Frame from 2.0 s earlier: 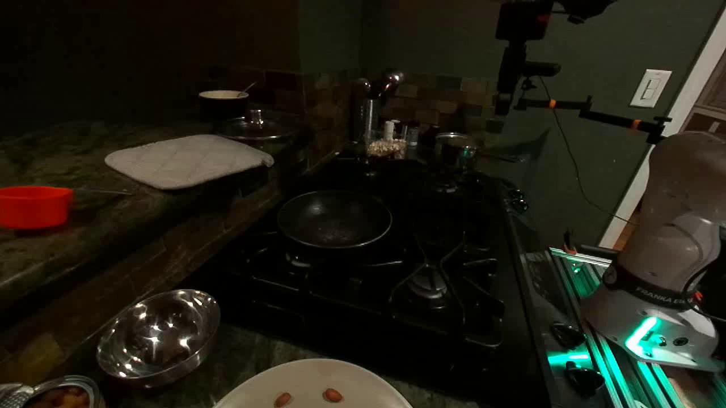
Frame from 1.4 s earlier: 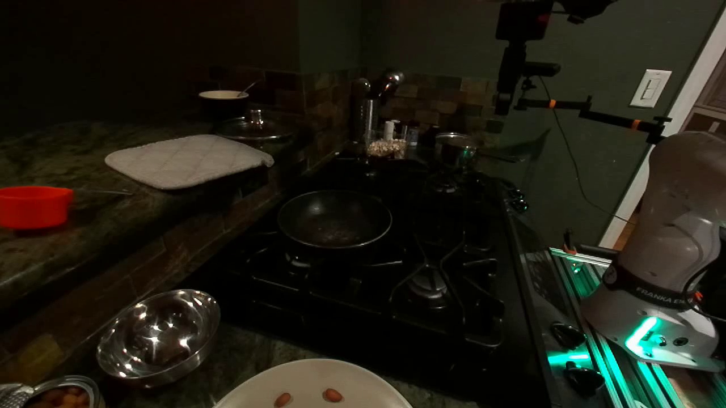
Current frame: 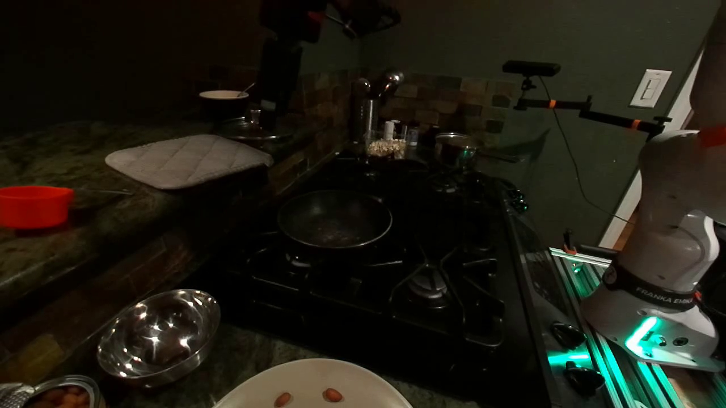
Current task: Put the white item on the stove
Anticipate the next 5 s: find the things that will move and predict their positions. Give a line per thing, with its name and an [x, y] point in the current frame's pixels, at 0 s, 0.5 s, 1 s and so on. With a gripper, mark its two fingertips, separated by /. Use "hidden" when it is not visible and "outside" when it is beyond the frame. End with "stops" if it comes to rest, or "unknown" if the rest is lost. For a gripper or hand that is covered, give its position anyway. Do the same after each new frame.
white quilted pot holder: [187, 160] [187, 160] [187, 160] [184, 163] [180, 167] [179, 166] [206, 150] [256, 126] [335, 107] [388, 133] [397, 161]
gripper: [279, 114]/[268, 127] [217, 110]/[195, 122] [210, 129]/[186, 143] [212, 150]/[194, 161] [201, 155]/[199, 157] [205, 150]/[205, 150] [208, 137]/[208, 137] [261, 97]/[261, 97] [335, 80]/[335, 80] [389, 107]/[389, 107] [400, 143]/[400, 143]

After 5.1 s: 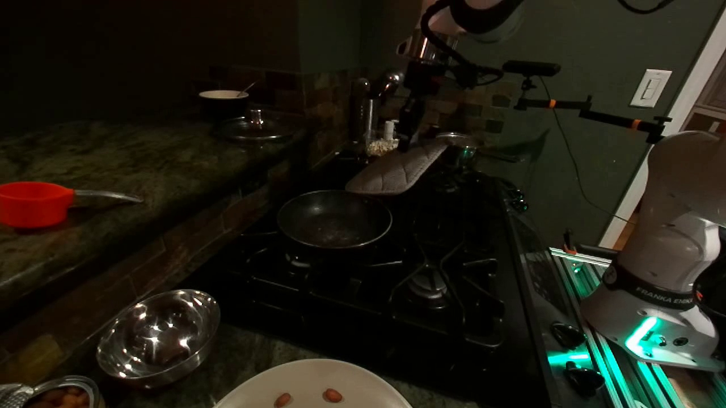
white quilted pot holder: [398, 169] [402, 181] [404, 184] [403, 185] [403, 186] [402, 187] [402, 188] [402, 188] [402, 188] [403, 190] [405, 199]
gripper: [402, 151]/[402, 151] [414, 169]/[414, 169] [412, 171]/[412, 171] [412, 172]/[412, 172] [411, 170]/[411, 172] [410, 162]/[409, 172] [405, 152]/[416, 173] [401, 147]/[421, 169] [383, 170]/[413, 190] [370, 176]/[403, 194] [370, 189]/[404, 205]

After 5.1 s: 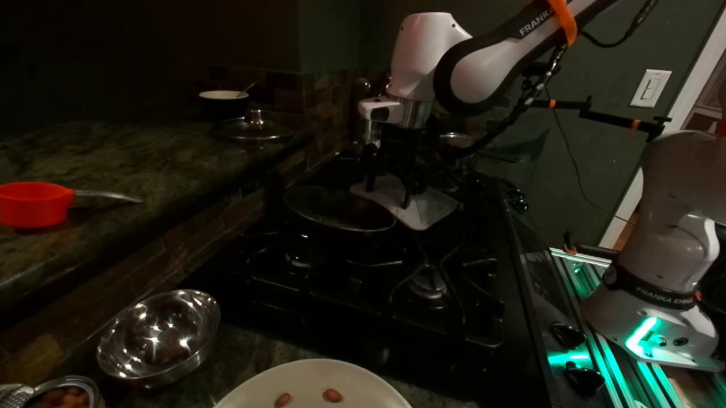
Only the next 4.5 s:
black frying pan: [340, 214] [340, 213] [328, 211] [311, 207] stops
gripper: [370, 191]/[404, 206] [373, 199]/[392, 208] [370, 195]/[383, 201] [373, 196]/[377, 197] [370, 193]/[382, 199] [364, 186]/[393, 200] [364, 188]/[397, 203] [366, 176]/[397, 192] [395, 149]/[419, 163] [413, 113]/[424, 125]

